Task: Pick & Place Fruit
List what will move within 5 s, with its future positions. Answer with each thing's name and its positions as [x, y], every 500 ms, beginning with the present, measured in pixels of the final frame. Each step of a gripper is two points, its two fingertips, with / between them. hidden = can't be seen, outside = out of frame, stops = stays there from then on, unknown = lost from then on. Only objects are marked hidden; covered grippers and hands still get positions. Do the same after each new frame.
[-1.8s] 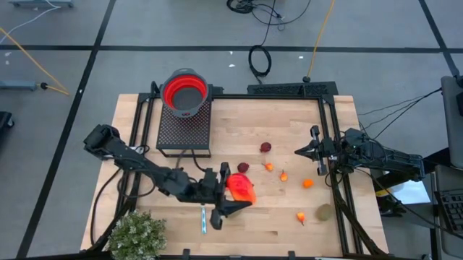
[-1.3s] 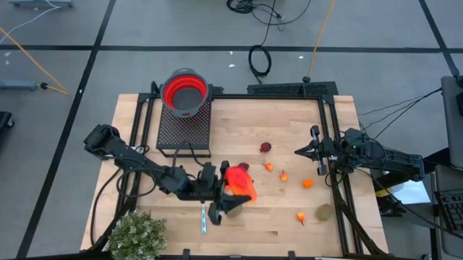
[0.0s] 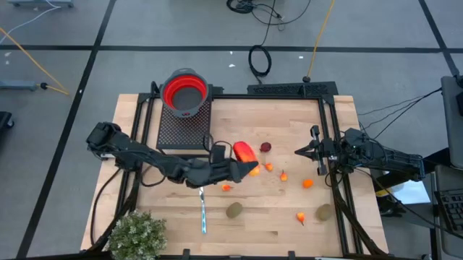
red-orange mango: [246, 158] [234, 149] [210, 115] [192, 86] [182, 73] [182, 73] [185, 80] [187, 89] [187, 92] [188, 94] [187, 95]
robot's left gripper: [254, 162]/[258, 163] [237, 152]/[244, 153] [213, 117]/[222, 120] [197, 96]/[205, 97] [184, 77]/[193, 78] [181, 77]/[190, 79] [183, 85]/[191, 88] [183, 92]/[192, 96] [185, 95]/[193, 99] stops

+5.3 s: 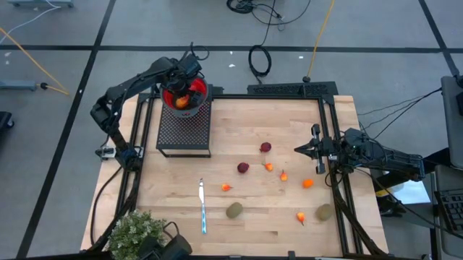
robot's left gripper: [181, 96]/[193, 101] [177, 89]/[189, 95] [174, 90]/[186, 94] [192, 89]/[201, 97] [200, 106]/[207, 115] [218, 137]/[225, 149] [230, 165]/[236, 179] [234, 180]/[237, 195] [229, 185]/[231, 200] [226, 182]/[228, 196] [224, 181]/[226, 194]

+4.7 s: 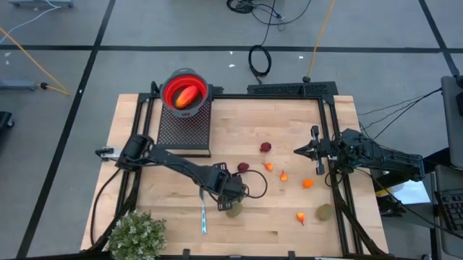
small red-orange pear: hidden hidden hidden hidden hidden hidden [264, 188] [264, 195] [247, 201] [247, 163] [247, 136]
robot's left gripper: [227, 180]/[229, 194] [224, 181]/[226, 195] [225, 181]/[226, 194] [228, 186]/[229, 192] [226, 185]/[227, 190] [253, 180]/[254, 186] [272, 187]/[271, 195] [266, 194]/[262, 204] [248, 201]/[242, 211] [248, 159]/[245, 168] [247, 129]/[245, 132]

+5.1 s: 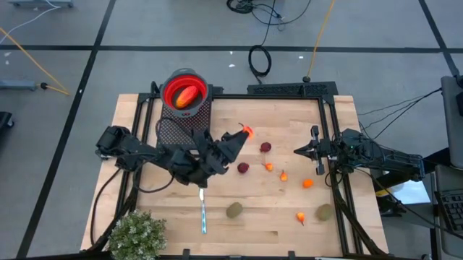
small red-orange pear: [247, 131] [265, 158] [262, 162] [237, 132] [213, 101] [198, 84] hidden hidden hidden hidden hidden
robot's left gripper: [248, 130]/[246, 133] [267, 155]/[268, 163] [263, 160]/[266, 165] [237, 130]/[241, 135] [210, 96]/[215, 101] [193, 81]/[198, 85] [188, 77]/[192, 80] [179, 81]/[184, 84] [178, 82]/[183, 85] [183, 84]/[187, 87] [183, 84]/[187, 87]

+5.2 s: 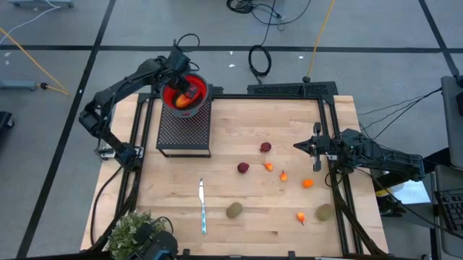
robot's left gripper: [183, 84]/[187, 87] [181, 83]/[189, 88] [184, 80]/[190, 84] [210, 85]/[213, 88] [228, 104]/[228, 105] [236, 138]/[236, 138] [247, 169]/[247, 169] [248, 196]/[248, 196] [248, 204]/[248, 204] [244, 209]/[244, 209] [239, 211]/[239, 211]

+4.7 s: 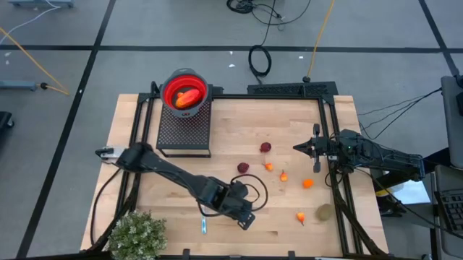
brown kiwi: hidden hidden hidden hidden hidden hidden hidden hidden hidden [243, 187] [256, 177]
robot's left gripper: [241, 212]/[241, 212] [239, 208]/[241, 209] [233, 207]/[243, 215] [229, 209]/[242, 220] [226, 208]/[239, 218] [227, 207]/[239, 219] [227, 205]/[238, 217] [230, 207]/[236, 213] [235, 205]/[240, 213] [243, 186]/[248, 194] [263, 174]/[265, 186]

